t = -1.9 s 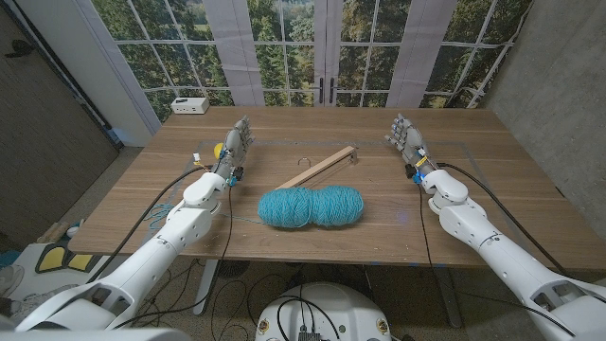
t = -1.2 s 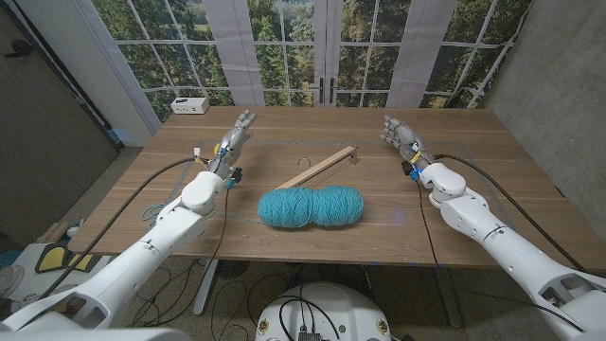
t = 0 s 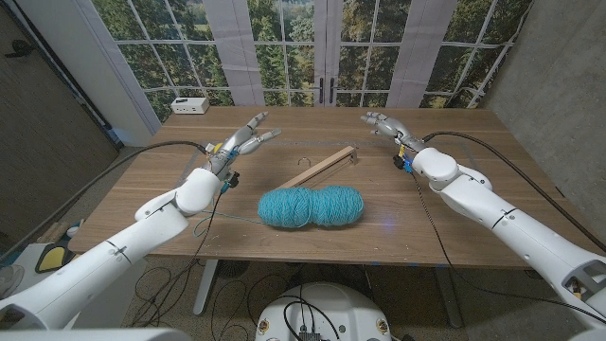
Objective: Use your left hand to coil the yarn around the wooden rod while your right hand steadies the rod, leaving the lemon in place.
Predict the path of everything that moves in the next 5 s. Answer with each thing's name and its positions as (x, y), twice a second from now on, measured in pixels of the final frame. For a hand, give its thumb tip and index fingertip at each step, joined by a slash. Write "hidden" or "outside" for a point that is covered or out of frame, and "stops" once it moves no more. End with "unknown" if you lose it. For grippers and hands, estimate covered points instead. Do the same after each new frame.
left hand: (281, 131)/(267, 113) (291, 143)/(279, 119) (297, 156)/(287, 126) (300, 170)/(293, 135) (302, 184)/(298, 144) (301, 196)/(301, 153) (304, 208)/(306, 165) (309, 217)/(311, 174) (311, 224)/(315, 183) (315, 227)/(321, 187) (316, 225)/(322, 188)
right hand: (370, 132)/(361, 117) (357, 126)/(359, 115) (349, 125)/(357, 115) (346, 127)/(354, 115) (342, 128)/(352, 114) (340, 126)/(349, 112) (337, 125)/(346, 112) (337, 125)/(346, 112) stops

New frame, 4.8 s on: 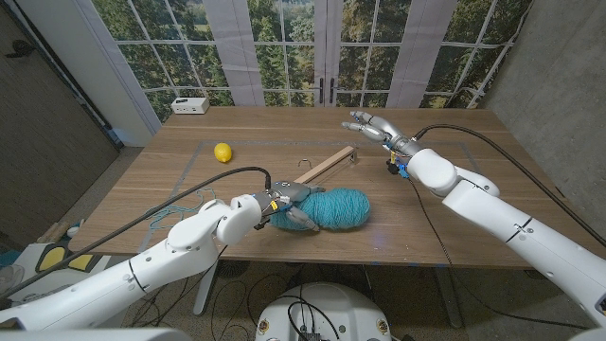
turquoise yarn skein: (319, 208) (316, 202) (313, 196) (310, 190) (308, 189) (310, 189) (306, 185) (297, 180) (279, 176) (260, 173) (243, 169)
wooden hanger with clips: (314, 173) (311, 174) (308, 175) (305, 176) (316, 178) (326, 180) stops
left hand: (318, 228)/(325, 189) (313, 220)/(318, 185) (308, 212)/(312, 181) (303, 205)/(306, 176) (301, 203)/(304, 174) (303, 202)/(307, 174) (301, 198)/(304, 170) (294, 193)/(296, 165) (280, 189)/(279, 159) (265, 185)/(262, 153) (252, 181)/(245, 146)
right hand: (342, 124)/(349, 113) (341, 124)/(349, 113) (341, 123)/(349, 114) (340, 123)/(348, 115) (339, 122)/(347, 113) (339, 121)/(347, 113) (340, 122)/(348, 112) (341, 122)/(349, 112) (344, 134)/(350, 121) (346, 145)/(351, 130) (348, 156)/(351, 139)

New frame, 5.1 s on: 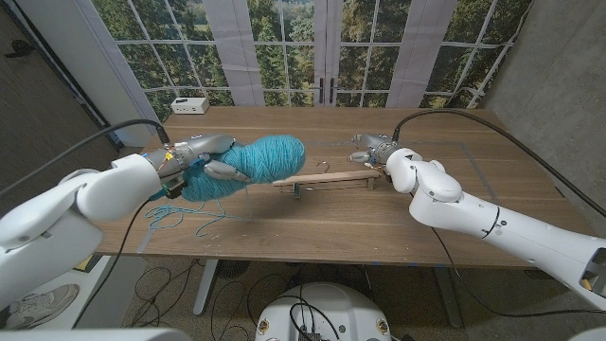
turquoise yarn skein: (241, 168) (236, 166) (236, 166) (237, 166) (239, 166) (240, 165) (240, 165) (241, 166) (241, 165) (248, 155) (266, 139)
wooden hanger with clips: (326, 180) (326, 180) (326, 180) (326, 180) (326, 180) (327, 181) (329, 183) (328, 183) (324, 174) (317, 159) (308, 154)
left hand: (250, 180)/(242, 145) (244, 177)/(236, 142) (245, 178)/(236, 142) (246, 178)/(237, 142) (247, 179)/(239, 143) (248, 178)/(240, 142) (248, 177)/(240, 141) (250, 179)/(241, 142) (250, 178)/(241, 141) (256, 169)/(248, 130) (271, 154)/(267, 114)
right hand: (348, 158)/(350, 140) (353, 168)/(355, 146) (354, 172)/(356, 152) (356, 177)/(356, 159) (357, 180)/(356, 166) (359, 181)/(357, 169) (361, 183)/(358, 171) (362, 183)/(357, 171) (361, 176)/(355, 161) (357, 164)/(351, 148) (349, 157)/(345, 141)

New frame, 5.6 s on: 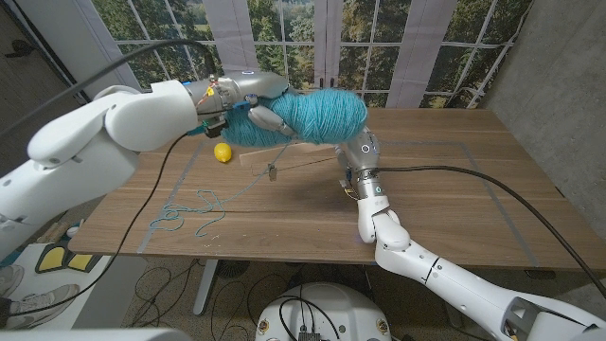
turquoise yarn skein: (292, 118) (308, 100) (315, 99) (288, 83) (251, 67) (230, 65) (224, 80) (219, 110) (235, 135) (252, 151) (260, 163)
wooden hanger with clips: (294, 152) (278, 151) (267, 143) (267, 145) (275, 143) (285, 128) (294, 113) (310, 92) (317, 80) (327, 75) (339, 74)
left hand: (294, 134)/(296, 93) (309, 117)/(312, 74) (317, 117)/(321, 74) (290, 99)/(292, 58) (256, 81)/(250, 39) (236, 78)/(225, 37) (230, 92)/(222, 54) (225, 120)/(220, 86) (240, 145)/(239, 110) (256, 162)/(258, 127) (262, 174)/(267, 139)
right hand: (337, 152)/(335, 136) (322, 144)/(320, 132) (313, 138)/(311, 127) (312, 139)/(310, 129) (320, 141)/(319, 127) (328, 136)/(327, 123) (332, 132)/(334, 117) (345, 117)/(350, 103) (356, 109)/(361, 95) (364, 105)/(370, 92) (374, 107)/(380, 94)

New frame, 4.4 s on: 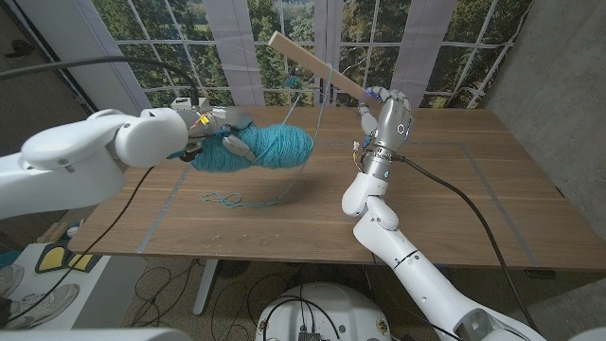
turquoise yarn skein: (251, 149) (258, 160) (276, 161) (295, 142) (295, 111) (286, 72) (270, 35) (245, 25) (223, 42) (210, 81) (218, 115)
wooden hanger with clips: (325, 75) (337, 74) (340, 81) (333, 94) (324, 103) (315, 112) (310, 119) (306, 118) (296, 113) (297, 105) (308, 89)
left hand: (255, 159)/(256, 125) (261, 171)/(265, 137) (277, 174)/(284, 138) (295, 158)/(302, 116) (295, 130)/(301, 82) (288, 93)/(290, 41) (276, 56)/(271, 9) (255, 44)/(243, 3) (236, 59)/(223, 11) (223, 93)/(216, 53) (229, 126)/(227, 91)
right hand: (362, 105)/(367, 92) (372, 106)/(378, 94) (376, 110)/(383, 98) (375, 115)/(379, 102) (369, 121)/(372, 107) (360, 127)/(362, 113) (353, 132)/(355, 118) (350, 132)/(352, 119) (345, 127)/(347, 114) (347, 123)/(351, 108) (352, 113)/(360, 98)

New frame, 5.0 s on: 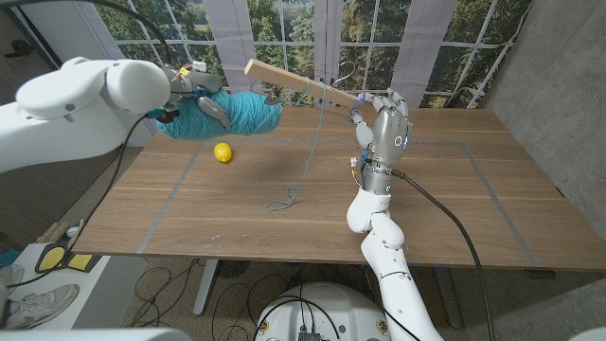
turquoise yarn skein: (218, 115) (240, 140) (263, 159) (278, 159) (275, 129) (263, 86) (265, 63) (261, 42) (241, 23) (205, 40) (187, 69)
wooden hanger with clips: (308, 89) (313, 80) (322, 73) (337, 73) (349, 77) (355, 82) (354, 87) (336, 92) (315, 97) (296, 97) (282, 104)
left hand: (229, 126)/(227, 91) (248, 152)/(250, 118) (267, 170)/(273, 137) (279, 171)/(290, 135) (277, 144)/(286, 102) (268, 105)/(272, 54) (270, 84)/(271, 27) (268, 64)/(265, 9) (253, 43)/(241, 0) (222, 58)/(207, 8) (204, 82)/(189, 39)
right hand: (352, 113)/(360, 98) (356, 103)/(363, 87) (364, 97)/(369, 82) (377, 99)/(383, 84) (386, 105)/(393, 91) (390, 111)/(398, 98) (388, 112)/(395, 99) (376, 112)/(380, 97) (358, 113)/(364, 98) (347, 113)/(350, 97) (337, 114)/(340, 99)

